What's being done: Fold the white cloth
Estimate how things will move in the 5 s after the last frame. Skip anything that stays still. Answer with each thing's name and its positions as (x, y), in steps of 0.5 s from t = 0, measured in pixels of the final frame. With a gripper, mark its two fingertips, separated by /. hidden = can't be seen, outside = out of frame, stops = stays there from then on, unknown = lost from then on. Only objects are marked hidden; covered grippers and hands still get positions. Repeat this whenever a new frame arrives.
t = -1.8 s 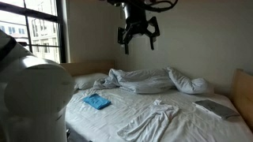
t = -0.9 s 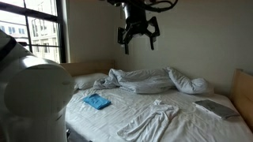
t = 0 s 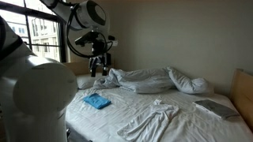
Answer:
gripper: (104, 76)/(94, 78) (87, 97)/(85, 96) (95, 108)/(97, 105) (104, 118)/(107, 115) (109, 120)/(113, 117) (109, 120)/(112, 116) (104, 126)/(108, 120) (107, 130)/(113, 122) (100, 126)/(109, 120) (108, 130)/(117, 123) (115, 135)/(125, 127)

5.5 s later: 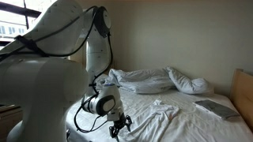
white cloth: (150, 122) (150, 122) (150, 122) (150, 122) (151, 123) (151, 123) (149, 123) (149, 122) (149, 122) (150, 120) (154, 112)
gripper: (118, 140)/(129, 131) outside/(132, 135) (127, 137)/(136, 128) (127, 140)/(134, 134) (131, 137)/(133, 135) (128, 134)/(129, 133) (123, 130)/(124, 129) (128, 120)/(128, 120) (127, 121)/(128, 121) (134, 119)/(135, 118) (147, 102)/(148, 102)

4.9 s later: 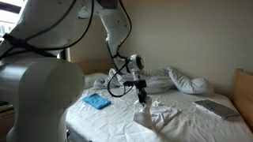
white cloth: (153, 114) (156, 107) (158, 109) (159, 111) stops
gripper: (145, 107)/(146, 107) (150, 92)/(151, 92) (159, 92)/(159, 92) (159, 96)/(159, 96) (159, 97)/(159, 96) (161, 95)/(161, 95) (157, 96)/(157, 96) (156, 99)/(156, 99) stops

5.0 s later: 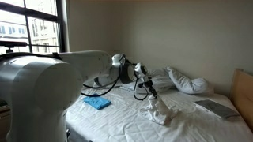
gripper: (157, 98)/(157, 98) (158, 94)/(157, 94) (159, 98)/(159, 98) (160, 98)/(159, 97) (161, 92)/(159, 92) (158, 92)/(157, 91) (156, 101)/(154, 101) (158, 104)/(157, 104) (160, 107)/(159, 107) (159, 97)/(157, 94) (156, 96)/(155, 93)

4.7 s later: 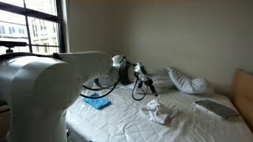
gripper: (157, 96)/(156, 93) (156, 96)/(155, 93) (157, 98)/(157, 94) (159, 96)/(158, 91) (157, 95)/(157, 89) (152, 90)/(154, 86) (150, 83)/(153, 80) (152, 73)/(156, 72) (151, 76)/(156, 76) (150, 79)/(155, 81) (150, 79)/(155, 81)

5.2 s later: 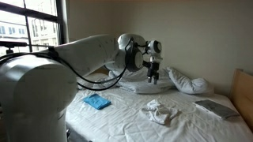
gripper: (150, 82)/(155, 84) (153, 93)/(158, 93) (153, 102)/(161, 103) (155, 106)/(164, 106) (153, 108)/(162, 108) (153, 109)/(163, 110) (155, 109)/(165, 108) (154, 108)/(164, 107) (154, 108)/(163, 107) (157, 111)/(167, 109) (159, 110)/(168, 107)

